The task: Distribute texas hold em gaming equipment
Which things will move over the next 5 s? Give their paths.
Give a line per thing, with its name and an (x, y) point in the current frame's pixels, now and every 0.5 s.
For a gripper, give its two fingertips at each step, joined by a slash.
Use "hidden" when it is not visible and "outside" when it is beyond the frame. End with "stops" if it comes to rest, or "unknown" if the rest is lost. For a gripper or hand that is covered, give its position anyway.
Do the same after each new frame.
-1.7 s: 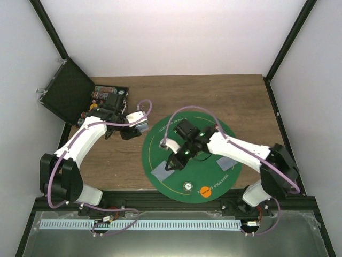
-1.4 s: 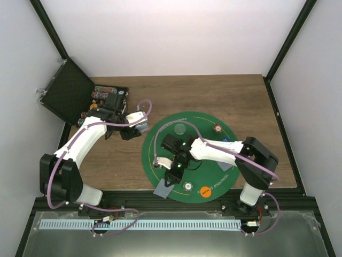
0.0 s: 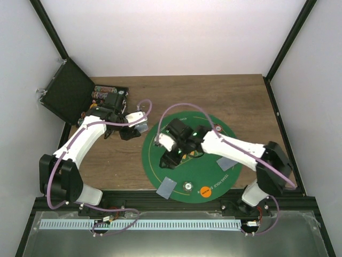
deck of blue-backed cards: (141, 126) (150, 130) (154, 132) (154, 131) (154, 131) (155, 130) (154, 130) (149, 129) (145, 128) stops
blue-backed playing card: (141, 126) (150, 130) (154, 132) (154, 131) (154, 131) (156, 130) (164, 131) (179, 131) (204, 150) (223, 171) (225, 169)
robot's left gripper: (136, 126)/(140, 135) (149, 130)/(151, 141) (150, 131)/(151, 141) (152, 130)/(153, 140) (152, 129)/(153, 139) (151, 128)/(153, 138) (151, 130)/(152, 140) (144, 127)/(147, 136) (141, 129)/(144, 138) stops
robot's right gripper: (160, 166)/(167, 156) (164, 123)/(172, 120) (160, 122)/(166, 120) (156, 125)/(162, 123) (152, 128)/(159, 127) (158, 127)/(163, 126) (163, 128)/(163, 128) (174, 121)/(174, 121) (206, 151)/(206, 151) (223, 170)/(223, 170) (227, 167)/(227, 167)

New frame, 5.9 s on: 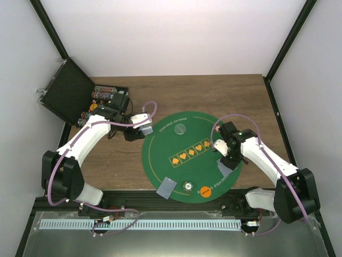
deck of blue-backed cards: (145, 128) (146, 129) (147, 130) (151, 132) (153, 133) (153, 132) (152, 131) stops
blue-backed playing card: (145, 128) (146, 129) (147, 130) (151, 132) (153, 133) (153, 132) (152, 131) stops
robot's left gripper: (141, 128)/(144, 137) (141, 128)/(144, 137) (142, 129)/(145, 139) (150, 131)/(152, 141) (152, 133)/(153, 142) (151, 131)/(152, 140) stops
robot's right gripper: (230, 163)/(230, 163) (232, 162)/(236, 157) (215, 124)/(232, 116) (170, 126)/(176, 122) (156, 131)/(161, 127) (156, 128)/(160, 126) (155, 128)/(160, 124) (152, 128)/(156, 124) (155, 127)/(158, 124) (156, 126)/(160, 124) (150, 129)/(153, 127)

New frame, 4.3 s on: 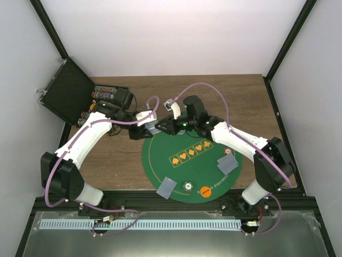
deck of blue-backed cards: (152, 128) (151, 129) (152, 129) (152, 128) (153, 128) (154, 128) (150, 128) (143, 125) (139, 124) (139, 124) (142, 126)
blue-backed playing card: (152, 128) (152, 129) (152, 129) (152, 128) (154, 128) (157, 128) (159, 126) (157, 159) (158, 179) (159, 183) (159, 183)
blue-backed playing card: hidden hidden hidden hidden hidden hidden (150, 128) (143, 125) (139, 124) (139, 124) (142, 126)
robot's left gripper: (150, 128)/(152, 136) (150, 129)/(152, 137) (150, 126)/(152, 138) (151, 125)/(153, 136) (151, 126)/(153, 136) (151, 127)/(152, 137) (146, 127)/(149, 136) (137, 126)/(141, 134) stops
robot's right gripper: (156, 126)/(159, 124) (152, 128)/(157, 125) (150, 128)/(150, 128) (151, 128)/(151, 128) (157, 126)/(160, 125) (161, 126)/(162, 126) (164, 126)/(164, 126) (167, 154)/(167, 154) (163, 179)/(163, 179) (164, 180)/(165, 180) (164, 175)/(168, 173)

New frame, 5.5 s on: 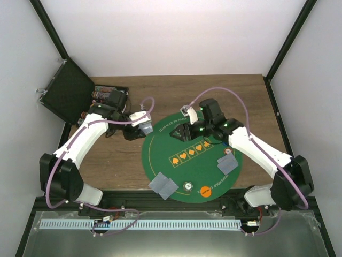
deck of blue-backed cards: (145, 127) (153, 133) (153, 134) (152, 134) (152, 134) (152, 133) (152, 136) (155, 142) (155, 143) (157, 144) (158, 145)
blue-backed playing card: (145, 127) (153, 133) (153, 134) (152, 134) (152, 134) (152, 133) (152, 136) (156, 141) (156, 142) (157, 143) (158, 145)
robot's left gripper: (142, 127)/(145, 137) (151, 133)/(153, 142) (151, 134)/(152, 143) (151, 134)/(152, 143) (151, 134)/(152, 143) (150, 133)/(152, 142) (151, 134)/(152, 141) (153, 144)/(154, 145) (154, 145)/(155, 146) (156, 146)/(156, 147) (156, 144)/(157, 148)
robot's right gripper: (170, 135)/(177, 132) (159, 128)/(164, 124) (153, 132)/(158, 128) (153, 133)/(158, 129) (152, 133)/(158, 129) (152, 131)/(157, 127) (155, 129)/(160, 127) (160, 139)/(165, 137) (158, 140)/(162, 138) (156, 139)/(159, 137) (157, 141)/(158, 141)

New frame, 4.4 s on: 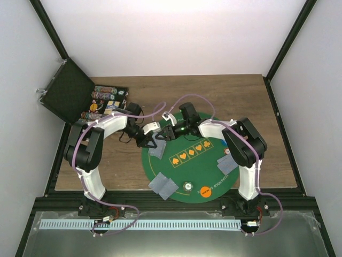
deck of blue-backed cards: (157, 144) (157, 145) (159, 145) (161, 145) (163, 144) (164, 144) (165, 145) (165, 144) (164, 145) (163, 141) (164, 137)
blue-backed playing card: (157, 143) (157, 144) (159, 145) (161, 144) (163, 144) (164, 144) (165, 145) (165, 144) (164, 144) (163, 141) (164, 137)
robot's left gripper: (156, 146)/(156, 147) (156, 146)/(156, 147) (155, 134)/(159, 149) (160, 137)/(165, 152) (160, 143)/(164, 154) (160, 143)/(164, 155) (160, 143)/(164, 156) (160, 143)/(163, 155) (158, 145)/(161, 154) (157, 139)/(160, 149) (159, 135)/(161, 145)
robot's right gripper: (156, 137)/(159, 136) (157, 141)/(157, 141) (161, 141)/(162, 141) (162, 140)/(163, 140) (163, 142)/(165, 142) (164, 145)/(169, 145) (165, 144)/(170, 143) (168, 140)/(174, 140) (173, 140)/(179, 141) (166, 134)/(173, 135) (163, 135)/(168, 136)

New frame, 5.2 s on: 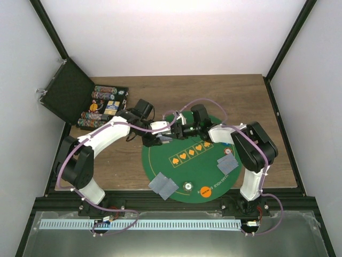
deck of blue-backed cards: (164, 137) (163, 136) (163, 135) (163, 134) (162, 134) (162, 134) (161, 133) (159, 132) (155, 130) (148, 127) (140, 125)
robot's left gripper: (159, 135)/(161, 144) (158, 131)/(161, 146) (160, 133)/(162, 146) (160, 135)/(162, 144) (159, 135)/(161, 144) (158, 136)/(159, 144) (157, 135)/(158, 143) (156, 135)/(157, 142) (152, 134)/(154, 141) (148, 132)/(150, 139) (138, 129)/(141, 135)
robot's right gripper: (162, 135)/(165, 136) (162, 135)/(163, 135) (162, 133)/(163, 133) (162, 132)/(163, 132) (162, 133)/(165, 133) (165, 134)/(167, 134) (166, 132)/(168, 132) (168, 131)/(168, 131) (170, 129)/(170, 129) (176, 121)/(176, 121) (172, 134)/(172, 134)

